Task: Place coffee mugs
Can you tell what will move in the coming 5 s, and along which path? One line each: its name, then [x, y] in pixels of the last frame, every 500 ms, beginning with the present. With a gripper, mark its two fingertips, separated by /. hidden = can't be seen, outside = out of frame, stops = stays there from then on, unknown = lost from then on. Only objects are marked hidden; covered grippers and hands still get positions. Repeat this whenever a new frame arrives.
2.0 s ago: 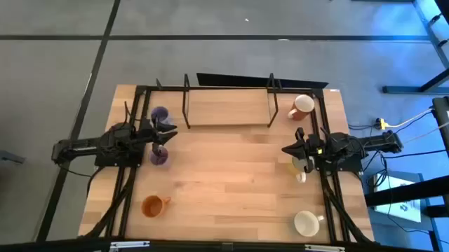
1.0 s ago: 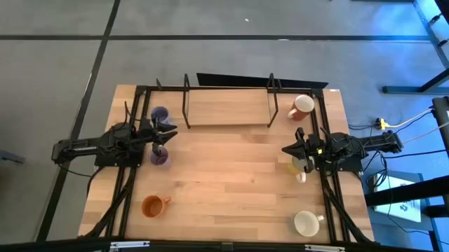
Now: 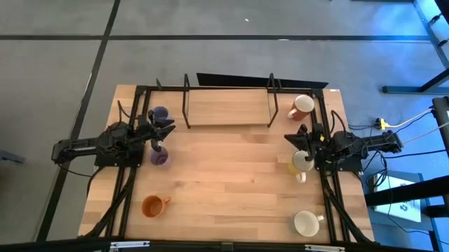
yellow mug: [300, 164] [300, 164] [300, 164] [300, 164] [300, 164] [300, 164] [300, 164] [300, 164] [300, 164] [297, 163] [283, 153]
robot's left gripper: [174, 121]/[175, 125] [167, 113]/[166, 116] [167, 113]/[166, 117] [167, 114]/[167, 117] [169, 114]/[168, 117] stops
robot's right gripper: [285, 136]/[285, 136] [292, 121]/[292, 121] [284, 122]/[284, 122] [275, 133]/[275, 133] [282, 150]/[282, 150] [294, 155]/[295, 155] [295, 160]/[304, 158] [292, 164]/[301, 161] [288, 168]/[293, 165] [289, 167]/[289, 166] [271, 155]/[271, 155]

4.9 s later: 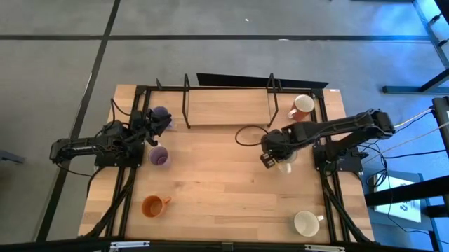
yellow mug: [285, 155] [274, 146] [270, 146] [269, 145] [269, 145] [269, 145] [269, 145] [268, 145] [256, 143] [249, 112] [256, 87]
robot's right gripper: [274, 158]/[274, 158] [265, 149]/[265, 148] [258, 150]/[260, 148] [259, 142]/[267, 136] [272, 166]/[282, 159] [270, 166]/[278, 160] [265, 158]/[274, 154] [268, 158]/[269, 157] [258, 156]/[259, 156] [248, 123]/[249, 123] [252, 99]/[254, 99]

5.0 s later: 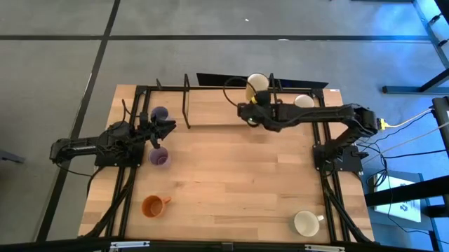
robot's right gripper: [252, 99]/[254, 99] [248, 97]/[249, 97] [247, 97]/[249, 97] [250, 97]/[251, 97] [252, 97]/[254, 97] [250, 98]/[257, 97] [249, 100]/[256, 100] [250, 91]/[258, 90] [244, 96]/[249, 91] [248, 100]/[252, 94] [254, 101]/[257, 95]

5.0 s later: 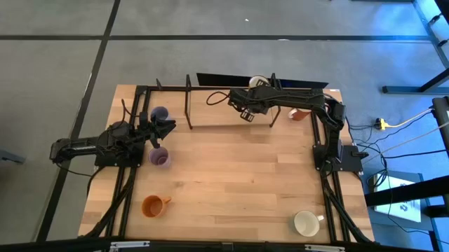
robot's right gripper: [254, 101]/[257, 95] [258, 103]/[261, 96] [246, 96]/[250, 89] [250, 96]/[254, 90] [256, 100]/[258, 93] [249, 100]/[253, 93] [276, 93]/[284, 89] [295, 94]/[302, 92] [294, 103]/[301, 101] [291, 107]/[297, 105] [294, 107]/[294, 107]

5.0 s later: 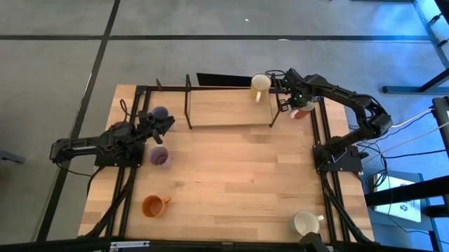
red mug with white handle: [302, 107] [307, 100] [301, 91] [266, 106] [246, 133] [237, 144] stops
robot's left gripper: [173, 117]/[175, 120] [173, 117]/[175, 120] [173, 117]/[175, 120] [175, 120]/[176, 123] [176, 122]/[177, 125] [178, 129]/[178, 132] [178, 132]/[178, 135] [178, 132]/[178, 136] [178, 136]/[177, 139] stops
robot's right gripper: [294, 107]/[294, 107] [297, 103]/[298, 103] [293, 94]/[294, 94] [265, 110]/[265, 110] [246, 142]/[246, 142] [236, 150]/[236, 150] [232, 152]/[232, 151] [229, 153]/[232, 147] [241, 160]/[247, 154] [240, 166]/[248, 160] [238, 157]/[244, 153]

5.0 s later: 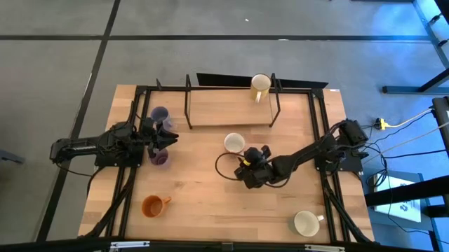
red mug with white handle: [234, 145] [232, 143] [232, 118] [233, 106] [234, 94] [236, 89] [238, 89] stops
robot's right gripper: [238, 157]/[244, 153] [236, 157]/[237, 156] [232, 131]/[233, 130] [230, 109]/[231, 109] [230, 103]/[232, 103] [234, 101]/[235, 101] [235, 100]/[236, 100] [234, 101]/[237, 100] [233, 99]/[241, 98] [232, 96]/[241, 94] [210, 143]/[216, 136]

